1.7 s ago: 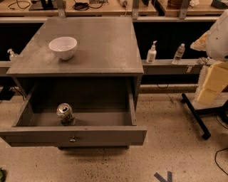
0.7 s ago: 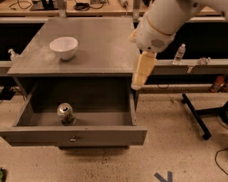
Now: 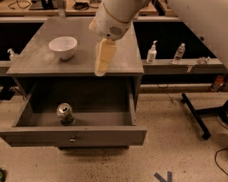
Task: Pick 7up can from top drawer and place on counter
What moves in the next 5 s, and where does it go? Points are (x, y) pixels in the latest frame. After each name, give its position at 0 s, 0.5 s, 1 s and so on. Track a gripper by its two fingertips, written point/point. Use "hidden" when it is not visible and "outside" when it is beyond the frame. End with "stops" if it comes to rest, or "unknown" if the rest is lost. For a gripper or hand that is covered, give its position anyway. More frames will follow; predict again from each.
robot gripper: (100, 74)/(89, 27) (100, 89)/(90, 42) (98, 96)/(90, 52) (96, 100)/(89, 58) (93, 104)/(89, 64) (86, 102)/(86, 65) (83, 95)/(85, 65) (86, 101)/(85, 65) (88, 105)/(85, 65) (89, 103)/(90, 54) (87, 97)/(90, 56)

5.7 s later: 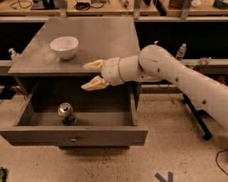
7up can: (66, 114) (66, 114) (66, 114) (66, 114) (66, 114) (66, 114) (66, 113) (66, 109) (73, 95) (83, 77) (92, 61)
robot gripper: (83, 87)/(85, 66) (72, 95)/(73, 74) (61, 102)/(61, 81) (61, 113)/(64, 92) (62, 118)/(65, 98) (61, 119)/(65, 99) (60, 116)/(64, 99) (61, 111)/(64, 97) (69, 96)/(71, 80) (79, 78)/(80, 61) (88, 61)/(88, 44)

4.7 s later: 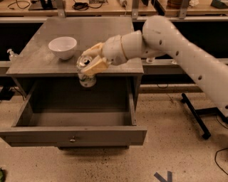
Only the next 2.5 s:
7up can: (86, 71) (95, 57) (103, 51) (107, 51) (108, 51) (109, 52)
robot gripper: (83, 72)/(83, 55) (92, 55)/(92, 40) (98, 47)/(101, 36) (101, 47)/(107, 35) (101, 52)/(112, 32) (101, 57)/(116, 30)

